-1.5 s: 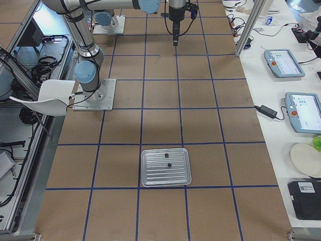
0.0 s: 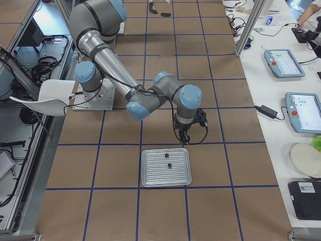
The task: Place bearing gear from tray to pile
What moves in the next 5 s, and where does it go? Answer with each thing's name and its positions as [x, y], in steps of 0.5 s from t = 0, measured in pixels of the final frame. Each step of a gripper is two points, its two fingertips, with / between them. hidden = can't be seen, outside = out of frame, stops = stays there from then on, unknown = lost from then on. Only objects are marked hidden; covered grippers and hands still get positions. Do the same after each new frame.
small black bearing gear: [167, 155] [167, 155] hidden hidden hidden hidden hidden [177, 139] [183, 105] [182, 81] [176, 68]
robot's right gripper: [177, 129]/[182, 143] [169, 146]/[173, 159] [167, 149]/[170, 161] [166, 151]/[170, 160] [166, 151]/[169, 160] [166, 152]/[169, 159] [166, 154]/[167, 158] [169, 144]/[171, 148] [181, 102]/[182, 105] [183, 66]/[183, 69] [178, 50]/[178, 52]

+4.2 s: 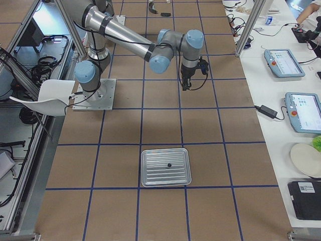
small black bearing gear: [185, 89] [180, 76] [175, 63] [169, 50] [169, 50] [169, 50] hidden hidden hidden [169, 50] [169, 50]
robot's left gripper: outside outside outside outside outside outside/[167, 6] [170, 17]/[169, 24] [171, 31]/[170, 39] [171, 40]/[169, 47] [171, 44]/[169, 51] [170, 45]/[168, 52]
robot's right gripper: [184, 87]/[184, 90] [182, 59]/[182, 61] [176, 47]/[175, 50] [169, 46]/[169, 48] [172, 43]/[172, 51] [183, 50]/[183, 60] [183, 66]/[184, 77] [177, 94]/[181, 107] [172, 130]/[178, 144] [167, 148]/[173, 161] [167, 155]/[173, 167]

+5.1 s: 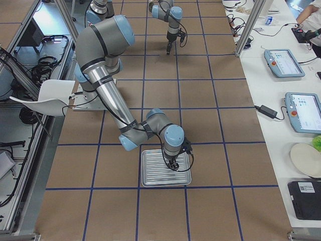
small black bearing gear: [169, 50] [169, 49] [169, 49] [173, 34] [181, 8] hidden hidden hidden hidden hidden hidden
small black bearing gear: [170, 165] hidden hidden hidden [182, 121] [188, 74] [181, 57] [175, 47] stops
robot's left gripper: [170, 46]/[168, 52] [169, 46]/[167, 51] [169, 47]/[168, 49] [175, 31]/[174, 33] [180, 4]/[179, 6] outside outside [166, 3]/[166, 4] [163, 4]/[163, 5] [164, 6]/[164, 7] [164, 6]/[164, 8]
robot's right gripper: [167, 157]/[172, 169] [167, 159]/[171, 169] [168, 163]/[170, 166] [170, 155]/[171, 159] [181, 116]/[181, 120] [188, 72]/[187, 75] [181, 47]/[180, 49] [175, 44]/[174, 47] [182, 40]/[179, 48] [185, 37]/[183, 47] [178, 34]/[177, 44]

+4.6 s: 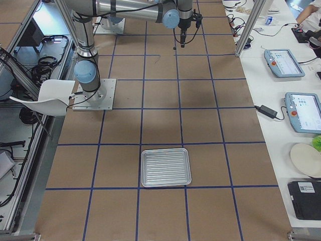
robot's left gripper: [164, 6]/[164, 8] [165, 6]/[164, 8] [167, 1]/[166, 6] outside/[178, 4] [181, 14]/[180, 20] [179, 30]/[177, 36] [177, 38]/[175, 44] [176, 43]/[173, 49] [176, 44]/[173, 50] [174, 46]/[173, 48] [176, 41]/[175, 43]
robot's right gripper: [184, 37]/[182, 46] [177, 33]/[177, 43] [179, 30]/[180, 40] [184, 25]/[183, 35] stops

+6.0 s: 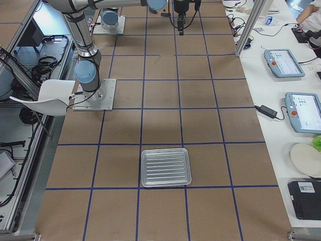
robot's left gripper: [180, 1]/[179, 2] outside outside/[167, 1] [167, 3]/[166, 3] [166, 4]/[165, 4] [165, 4]/[164, 5] [164, 5]/[164, 6] [164, 2]/[163, 3] outside outside outside

